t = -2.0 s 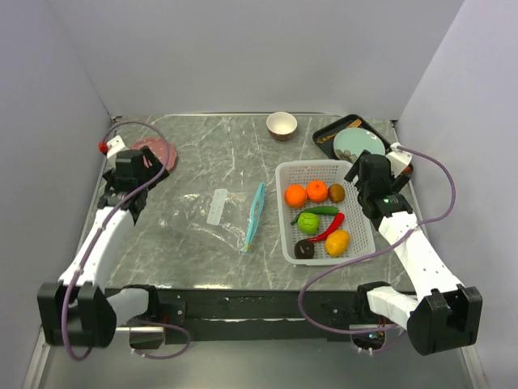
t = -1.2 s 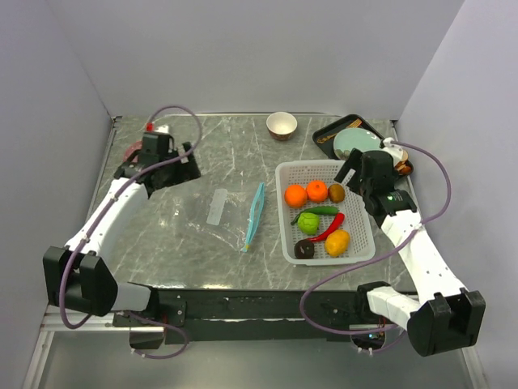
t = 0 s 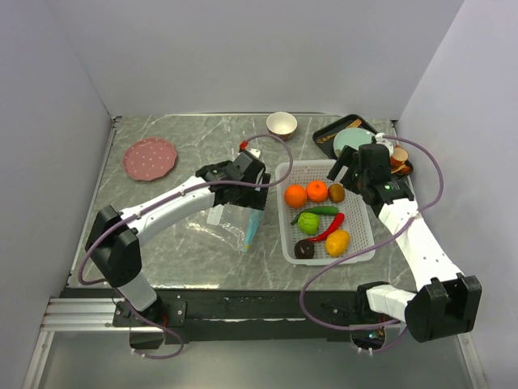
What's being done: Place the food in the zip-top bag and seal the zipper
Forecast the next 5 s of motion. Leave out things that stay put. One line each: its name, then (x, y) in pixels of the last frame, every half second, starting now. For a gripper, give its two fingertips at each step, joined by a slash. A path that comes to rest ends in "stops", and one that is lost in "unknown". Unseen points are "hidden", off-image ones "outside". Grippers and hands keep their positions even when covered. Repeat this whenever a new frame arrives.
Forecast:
clear zip-top bag with blue zipper: (214, 216) (213, 215) (213, 214) (212, 212) (212, 206) (212, 201) (211, 196) (206, 188) (208, 195) (211, 202) (213, 203)
robot's left gripper: (232, 198)/(260, 204) (241, 211)/(262, 215) (245, 212)/(252, 213) (246, 211)/(246, 211) (238, 194)/(238, 194) (231, 191)/(231, 191) (224, 192)/(224, 192) (212, 189)/(212, 189) (212, 192)/(212, 192) (220, 195)/(220, 195) (225, 198)/(225, 198)
robot's right gripper: (332, 172)/(356, 185) (329, 174)/(353, 187) (327, 173)/(351, 185) (311, 173)/(330, 186) (282, 180)/(297, 188) (251, 185)/(263, 190) (247, 194)/(249, 195) (247, 185)/(247, 185) (247, 186)/(259, 188) (277, 176)/(302, 183) (306, 210)/(331, 219)

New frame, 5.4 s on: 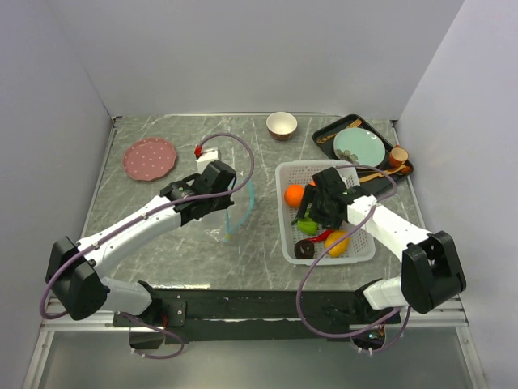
round green fruit: (308, 223) (306, 221) (305, 218) (311, 222) (316, 226) (314, 226) (309, 219) (288, 200) (254, 192) (239, 202) (225, 210)
robot's right gripper: (299, 218)/(322, 226) (302, 220)/(313, 224) (305, 216)/(311, 219) (301, 196)/(302, 197) (304, 208)/(327, 216) (307, 220)/(328, 229) (308, 218)/(322, 223) (289, 194)/(301, 199) (249, 193)/(260, 196) (234, 195)/(245, 198) (239, 190)/(262, 192)

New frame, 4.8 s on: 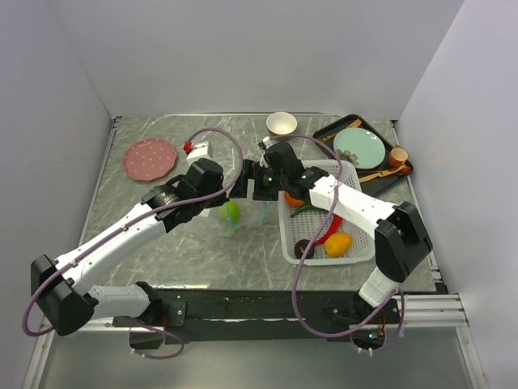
round green fruit: (230, 211) (214, 206) (212, 203) (212, 203) (212, 203) (212, 202) hidden hidden hidden hidden hidden
yellow mango: (338, 244) (338, 244) (338, 244) (337, 244) (331, 239) (317, 223) (304, 205) (283, 198) (262, 199) (248, 200) (237, 204)
red chili pepper: (331, 229) (331, 229) (331, 229) (330, 229) (325, 227) (319, 221) stops
robot's left gripper: (225, 192)/(225, 192) (221, 189)/(221, 189) (223, 192)/(223, 192) (224, 193)/(224, 193) (223, 192)/(223, 192) (222, 194)/(222, 194) (222, 195)/(222, 195) (230, 196)/(230, 196) (234, 194)/(234, 194) (235, 190)/(235, 190) (229, 185)/(229, 185)
robot's right gripper: (231, 195)/(252, 197) (278, 172)/(302, 179) (321, 213)/(347, 225) (328, 232)/(354, 245) (323, 234)/(340, 243) (310, 212)/(326, 221) (300, 199)/(315, 207) (273, 193)/(287, 198) (252, 189)/(266, 194) (236, 194)/(251, 198) (232, 192)/(252, 198)

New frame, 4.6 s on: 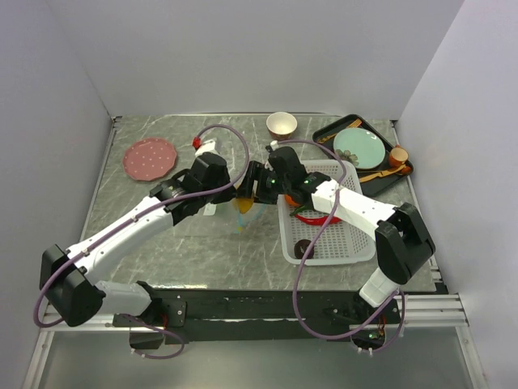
yellow mango: (244, 200) (234, 205) (224, 211) (223, 211) (221, 211) (220, 211) stops
robot's left gripper: (235, 190)/(235, 190) (227, 183)/(227, 183) stops
robot's right gripper: (235, 195)/(251, 199) (237, 185)/(258, 191) (301, 175)/(322, 189) (292, 184)/(313, 196) (288, 186)/(309, 198) (289, 189)/(306, 198) (290, 190)/(304, 198) (288, 187)/(307, 198) (291, 186)/(311, 198) (287, 183)/(307, 196) (295, 171)/(316, 184)

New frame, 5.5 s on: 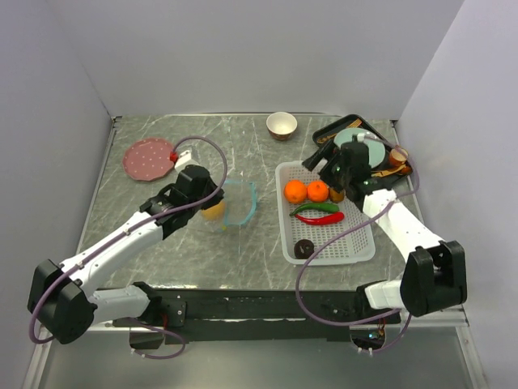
large orange: (295, 191) (295, 191) (295, 191) (295, 191) (294, 189) (293, 188) (293, 188) (293, 188) (294, 188) (294, 185) (290, 177)
robot's right gripper: (304, 163)/(323, 178) (302, 184)/(320, 197) (292, 189)/(309, 201) (290, 187)/(307, 200) (287, 183)/(302, 196) (283, 186)/(299, 199) (292, 181)/(309, 197) (293, 179)/(310, 195) (289, 181)/(305, 194) (289, 180)/(304, 192) (284, 175)/(300, 183)

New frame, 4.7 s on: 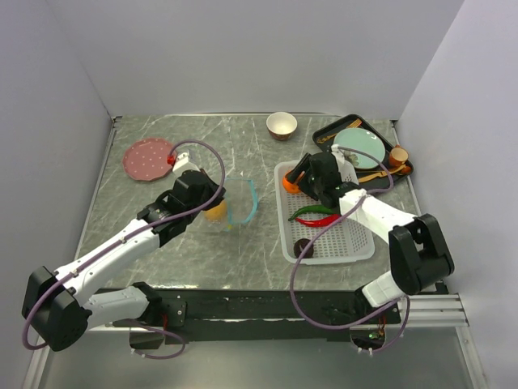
yellow mango: (215, 210) (219, 209) (225, 211) (227, 211) (228, 213) (226, 214) (224, 213) stops
large orange: (293, 182) (287, 172) (269, 188) (251, 205) (239, 201) (229, 202) (205, 223) (197, 224) stops
robot's left gripper: (223, 189)/(223, 189) (226, 187)/(226, 187) (231, 186)/(231, 186) (235, 188)/(235, 188) (232, 187)/(232, 187) (228, 184)/(228, 184) (222, 183)/(222, 183) (215, 183)/(215, 183) (218, 185)/(218, 185) (223, 186)/(223, 186) (225, 188)/(225, 188)
robot's right gripper: (288, 176)/(303, 187) (282, 170)/(299, 175) (264, 188)/(278, 190) (245, 205)/(260, 206) (233, 199)/(247, 200) (226, 197)/(240, 199) (226, 196)/(242, 199) (248, 182)/(269, 184) (303, 179)/(324, 191) (309, 185)/(329, 199) (313, 190)/(334, 202)

